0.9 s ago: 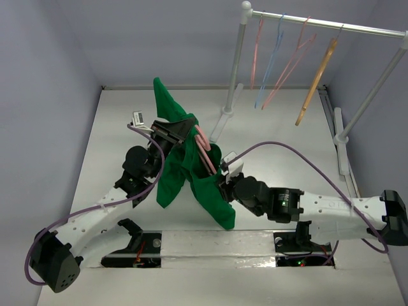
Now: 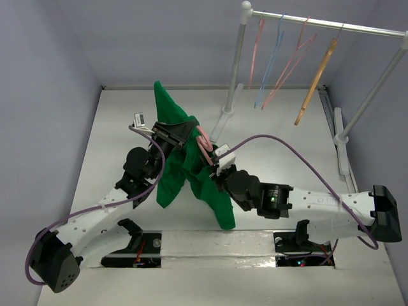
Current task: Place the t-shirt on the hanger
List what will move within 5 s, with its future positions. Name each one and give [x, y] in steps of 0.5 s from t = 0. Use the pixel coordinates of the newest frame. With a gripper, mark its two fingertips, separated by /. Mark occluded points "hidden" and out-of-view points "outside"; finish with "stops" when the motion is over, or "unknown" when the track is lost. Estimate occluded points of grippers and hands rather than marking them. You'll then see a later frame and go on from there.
green t-shirt: [189, 162] [200, 170] [210, 178] [212, 178] [212, 179] [211, 177] [222, 184] [233, 194] [239, 191] [244, 184] [262, 178]
thick pink plastic hanger: [196, 149] [211, 158] [227, 167] [229, 165] [229, 167] [228, 166] [239, 166] [249, 168] [269, 159] [285, 147] [311, 141]
robot's left gripper: [193, 121]/[194, 120] [180, 120]/[190, 115] [171, 108]/[184, 101] [172, 108]/[184, 101] [177, 107]/[180, 106] [169, 105]/[169, 105] [145, 102]/[145, 102] [156, 117]/[166, 112] [169, 132]/[183, 133] [172, 138]/[186, 141] [171, 140]/[185, 143]
robot's right gripper: [210, 165]/[211, 164] [233, 176]/[235, 174] [239, 184]/[241, 182] [241, 183]/[243, 182] [240, 184]/[242, 183] [242, 185]/[244, 184] [257, 184]/[258, 183] [264, 191]/[266, 190] [279, 186]/[281, 187] [281, 170]/[283, 171] [303, 164]/[305, 165]

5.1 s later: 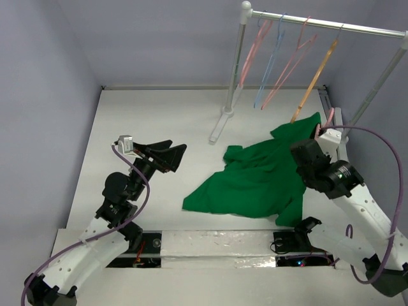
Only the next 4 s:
green t-shirt: [266, 177] [298, 144] [321, 111] [326, 101] [325, 101] [325, 103] [327, 110] [328, 108] [327, 106]
thick pink plastic hanger: [316, 140] [346, 99] [368, 59] [371, 52] [369, 52] [370, 54] [370, 59] stops
robot's left gripper: [171, 140]/[185, 144] [173, 140]/[187, 143] [173, 143]/[187, 145] [169, 144]/[184, 144] [167, 146]/[183, 146] [166, 145]/[183, 146] [158, 136]/[176, 137] [147, 127]/[166, 128] [142, 129]/[161, 132]
robot's right gripper: [309, 163]/[311, 163] [334, 128]/[336, 129] [348, 94]/[350, 96] [356, 82]/[358, 83] [354, 81]/[356, 82] [350, 83]/[353, 85] [352, 68]/[375, 85] [332, 99]/[353, 111] [305, 137]/[325, 133]

